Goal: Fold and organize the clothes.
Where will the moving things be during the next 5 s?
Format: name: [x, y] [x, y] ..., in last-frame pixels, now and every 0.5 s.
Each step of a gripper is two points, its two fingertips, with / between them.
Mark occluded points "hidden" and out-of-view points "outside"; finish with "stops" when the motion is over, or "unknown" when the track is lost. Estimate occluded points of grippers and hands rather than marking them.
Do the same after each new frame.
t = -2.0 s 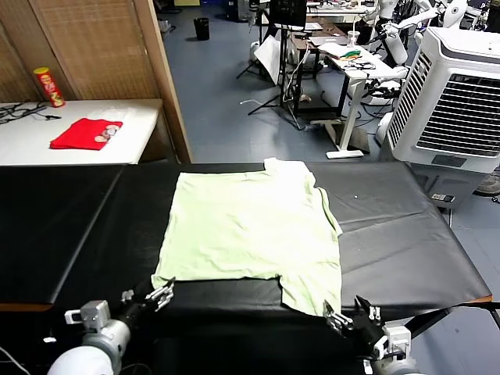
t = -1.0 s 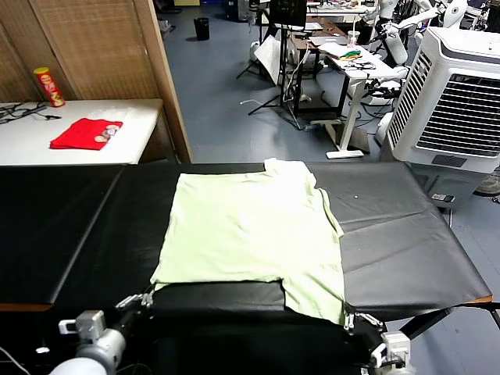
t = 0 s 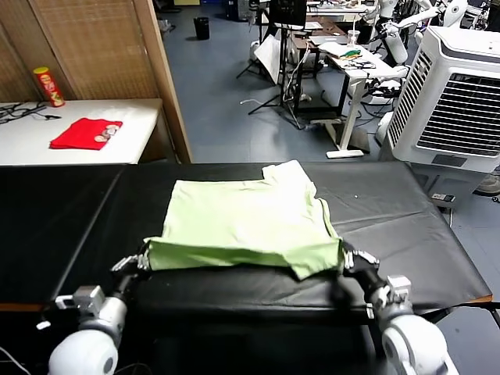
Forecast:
light green shirt: [250, 223] [248, 220] [248, 220] [248, 220] [247, 226] [247, 232] [246, 238] [246, 243] stops
robot's left gripper: [149, 237]/[152, 236] [152, 236]/[155, 236] [142, 251]/[171, 250] [153, 261]/[166, 260] [152, 268]/[155, 268] [139, 294]/[153, 295] [136, 249]/[167, 252] [159, 203]/[184, 201] [165, 206]/[188, 203] [168, 201]/[186, 199] [179, 197]/[181, 197]
robot's right gripper: [331, 223]/[329, 224] [325, 214]/[317, 216] [340, 237]/[313, 246] [328, 250]/[321, 252] [336, 263]/[334, 263] [353, 280]/[330, 287] [362, 209]/[332, 215] [339, 175]/[314, 179] [318, 179]/[295, 183] [314, 186]/[298, 188] [308, 183]/[306, 183]

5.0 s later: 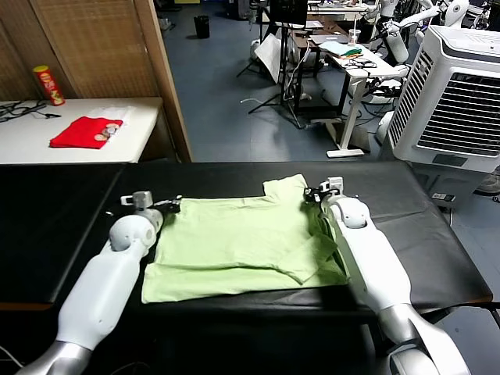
light green shirt: [246, 245] [244, 245] [243, 253] [242, 264] [241, 266] [241, 266] [241, 266] [241, 266] [241, 266] [242, 265] [243, 259]
robot's left gripper: [178, 197]/[180, 197] [163, 196]/[165, 196] [154, 226]/[157, 226] [149, 253]/[152, 253] [149, 271]/[153, 271] [135, 271]/[165, 275] [130, 264]/[161, 266] [137, 250]/[164, 246] [152, 248]/[165, 245] [163, 246]/[165, 246] [163, 233]/[166, 233]
robot's right gripper: [308, 182]/[306, 182] [317, 184]/[315, 184] [328, 210]/[326, 210] [328, 238]/[326, 239] [326, 244]/[319, 246] [330, 233]/[305, 242] [333, 220]/[307, 229] [330, 207]/[305, 212] [316, 211]/[296, 214] [313, 213]/[310, 213] [323, 221]/[319, 222]

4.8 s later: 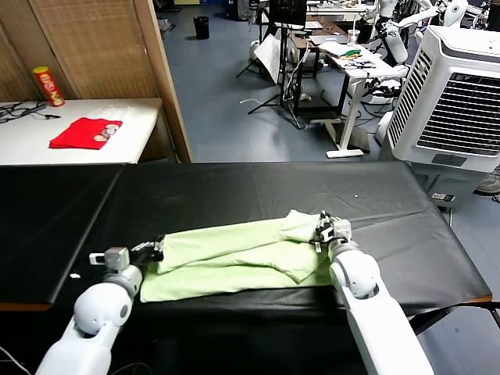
light green shirt: [244, 259] [243, 261] [242, 262] [244, 261] [218, 258] [217, 257] [221, 256] stops
robot's left gripper: [164, 236]/[166, 236] [149, 230]/[166, 230] [139, 258]/[167, 255] [161, 266]/[167, 265] [128, 249]/[132, 250] [132, 236]/[136, 236] [220, 246]/[224, 247] [238, 243]/[241, 243] [235, 244]/[256, 242] [177, 242]/[204, 240] [165, 245]/[188, 239]
robot's right gripper: [325, 214]/[323, 215] [339, 222]/[316, 226] [349, 223]/[319, 227] [346, 222]/[316, 226] [347, 221]/[317, 225] [351, 225]/[321, 229] [358, 231]/[327, 234] [354, 234]/[323, 238] [329, 231]/[300, 236] [283, 229]/[258, 243] [290, 229]/[263, 242]

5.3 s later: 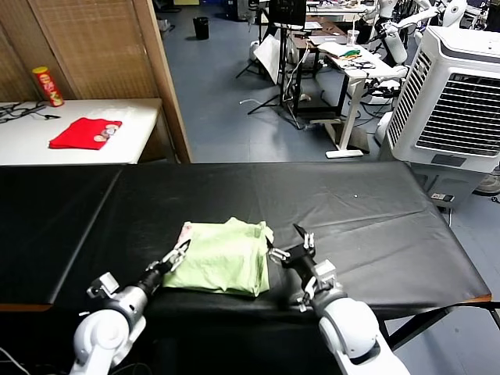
light green shirt: [222, 257] [211, 257] [172, 250] [120, 239] [146, 244] [172, 256] [180, 259] [184, 259] [202, 260] [222, 261] [227, 261]
robot's left gripper: [173, 254]/[190, 243] [179, 250]/[181, 248] [124, 240]/[128, 240] [70, 206]/[75, 207] [170, 231]/[173, 231] [217, 241]/[239, 246] [195, 241]/[225, 246] [183, 243]/[213, 246] [176, 245]/[206, 248] [162, 252]/[193, 255] [136, 289]/[169, 290]
robot's right gripper: [292, 226]/[264, 238] [293, 228]/[265, 240] [298, 230]/[269, 242] [298, 232]/[269, 244] [302, 239]/[273, 251] [288, 245]/[260, 258] [243, 266]/[218, 275] [230, 273]/[227, 274] [272, 263]/[270, 264] [322, 253]/[292, 264] [345, 292]/[310, 300]

